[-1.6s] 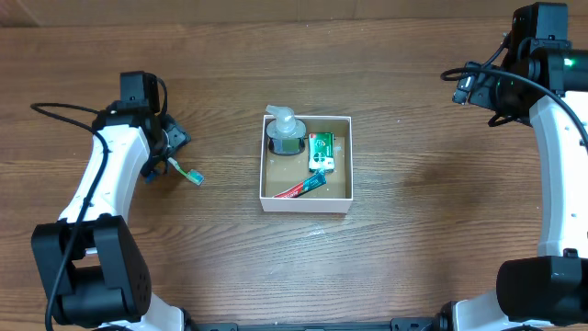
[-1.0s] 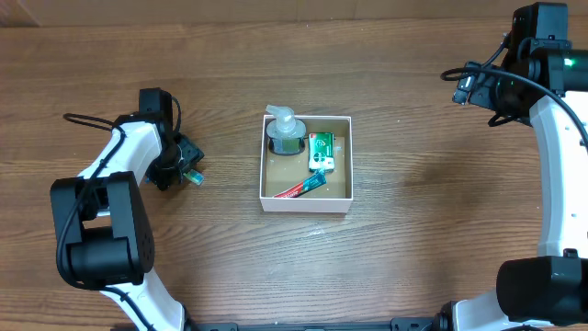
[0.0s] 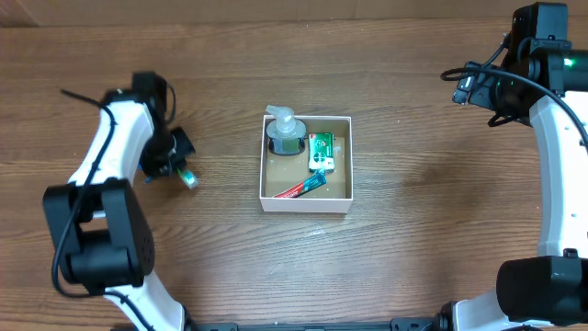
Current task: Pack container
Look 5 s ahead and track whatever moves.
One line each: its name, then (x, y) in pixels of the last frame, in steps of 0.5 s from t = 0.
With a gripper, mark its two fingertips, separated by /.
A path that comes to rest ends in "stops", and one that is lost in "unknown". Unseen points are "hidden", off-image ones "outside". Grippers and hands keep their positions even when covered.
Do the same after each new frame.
green and white toothbrush: (168, 156) (223, 161) (278, 166) (310, 171) (306, 176) stops
robot's left gripper: (179, 168)/(179, 168) (239, 119)/(239, 119) (271, 167)/(272, 167) (285, 177)/(285, 177) (285, 163)/(291, 191) (255, 105)/(292, 141) (99, 157)/(144, 128) (105, 173)/(140, 141) (114, 174)/(147, 144) (124, 178)/(154, 150) (136, 177)/(152, 163)

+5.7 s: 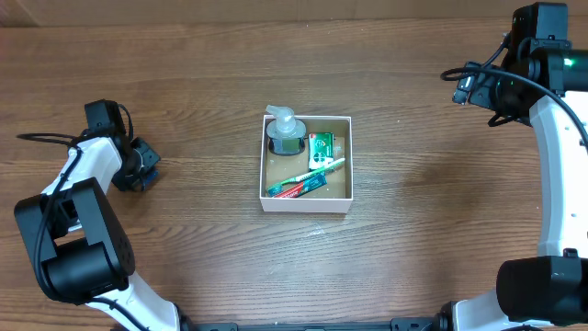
blue razor: (139, 164) (160, 110) (288, 112) (293, 145) hidden (292, 163) stops
robot's left gripper: (147, 172)/(148, 171) (166, 120)/(166, 119) (277, 132)/(278, 133) (292, 163)/(292, 164) (285, 143)/(304, 181) (274, 126)/(307, 161) (200, 160)/(253, 195) (184, 221)/(238, 258) (158, 217)/(218, 240) (136, 187)/(203, 207) (161, 175)/(219, 193)

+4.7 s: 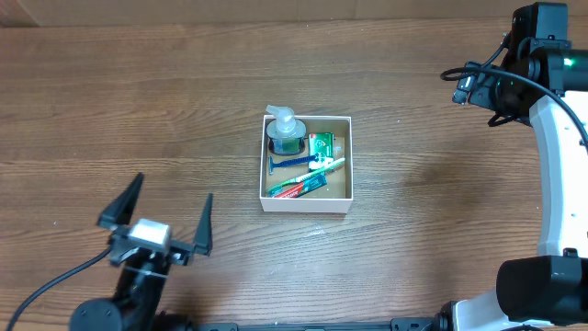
robot's left gripper: (146, 173)/(210, 192) (165, 177)/(221, 194) (175, 188)/(224, 202) stops
robot's right gripper: (463, 93)/(515, 108) (463, 93)/(515, 108) (463, 93)/(515, 108) (463, 93)/(515, 108) (463, 93)/(515, 108) (475, 90)/(530, 106) (489, 162)/(554, 180) (462, 158)/(519, 159) (443, 172)/(497, 163) (428, 180)/(477, 172) (428, 182)/(474, 183)

